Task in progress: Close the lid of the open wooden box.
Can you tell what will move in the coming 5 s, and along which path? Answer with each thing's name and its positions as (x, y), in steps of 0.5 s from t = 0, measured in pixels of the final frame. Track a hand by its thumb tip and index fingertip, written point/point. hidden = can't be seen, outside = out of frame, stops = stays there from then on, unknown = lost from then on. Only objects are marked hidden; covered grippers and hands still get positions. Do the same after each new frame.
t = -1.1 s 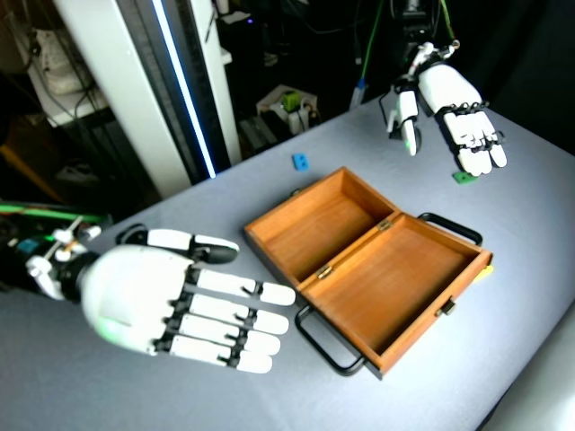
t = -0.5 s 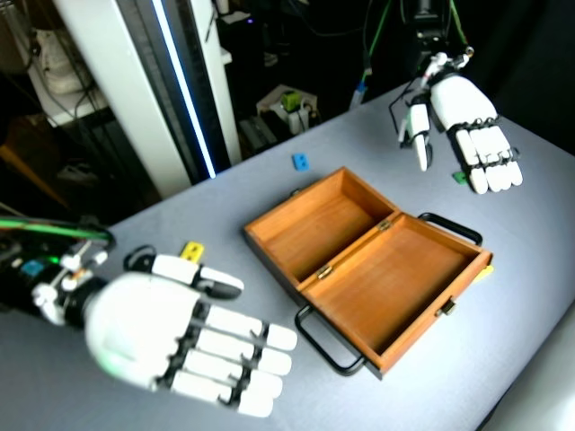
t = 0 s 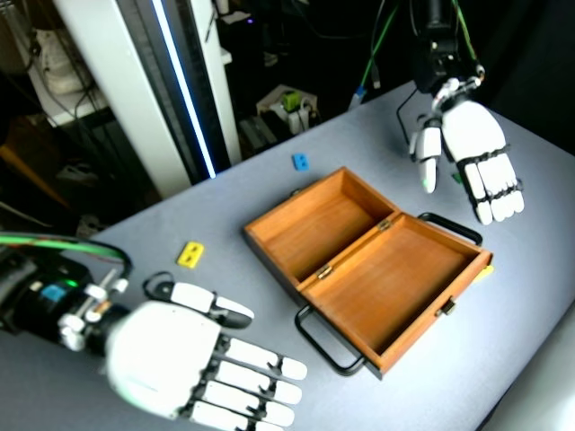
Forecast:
wooden box with hinged lid: (366, 265) (365, 265) (365, 266) (363, 265) (359, 256) (355, 246) (349, 235) (342, 225) (336, 215) (329, 203) (326, 205)
left robot hand: (252, 318)/(305, 372) (262, 325)/(315, 376) (272, 330)/(325, 378) (278, 321)/(330, 368) (281, 312)/(333, 357) (284, 304)/(335, 346) (285, 292)/(338, 331) (276, 283)/(337, 316) (262, 264)/(330, 292) (248, 235)/(321, 259) (240, 214)/(304, 240)
right robot hand: (429, 190)/(486, 223) (418, 203)/(477, 235) (409, 213)/(469, 245) (405, 213)/(467, 244) (404, 203)/(466, 236) (403, 193)/(465, 227) (400, 181)/(463, 216) (397, 170)/(459, 204) (396, 155)/(453, 199) (392, 138)/(443, 196) (379, 134)/(429, 187)

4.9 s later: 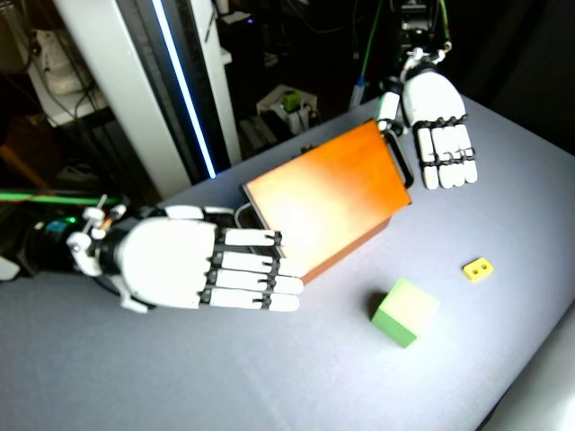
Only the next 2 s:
wooden box with hinged lid: (326, 205) (323, 207) (322, 211) (321, 215) (321, 217)
right robot hand: (381, 135)/(431, 188) (372, 133)/(420, 183) (371, 140)/(418, 181) (370, 148)/(416, 180) (369, 153)/(415, 179)

